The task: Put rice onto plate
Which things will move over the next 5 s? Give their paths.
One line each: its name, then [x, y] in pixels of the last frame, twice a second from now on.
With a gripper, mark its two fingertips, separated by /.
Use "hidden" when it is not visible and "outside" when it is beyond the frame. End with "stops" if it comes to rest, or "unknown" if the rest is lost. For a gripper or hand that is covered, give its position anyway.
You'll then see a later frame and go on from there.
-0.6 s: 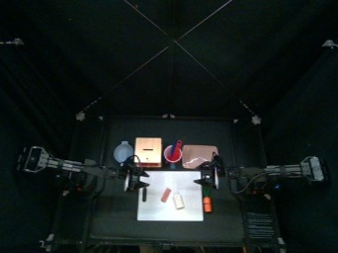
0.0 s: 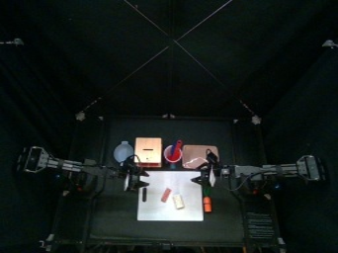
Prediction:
cream-colored rice block: [178, 201] [178, 201] [178, 201] [178, 201] [178, 201] [188, 187] [199, 169] [207, 158] stops
robot's right gripper: [192, 180]/[195, 171] [186, 192]/[193, 187] [175, 199]/[184, 194] [172, 202]/[182, 197] [173, 204]/[180, 200] [181, 191]/[189, 186] [198, 160]/[206, 157] [202, 158]/[212, 156] [198, 155]/[208, 153] [197, 170]/[201, 162] [197, 184]/[196, 173]

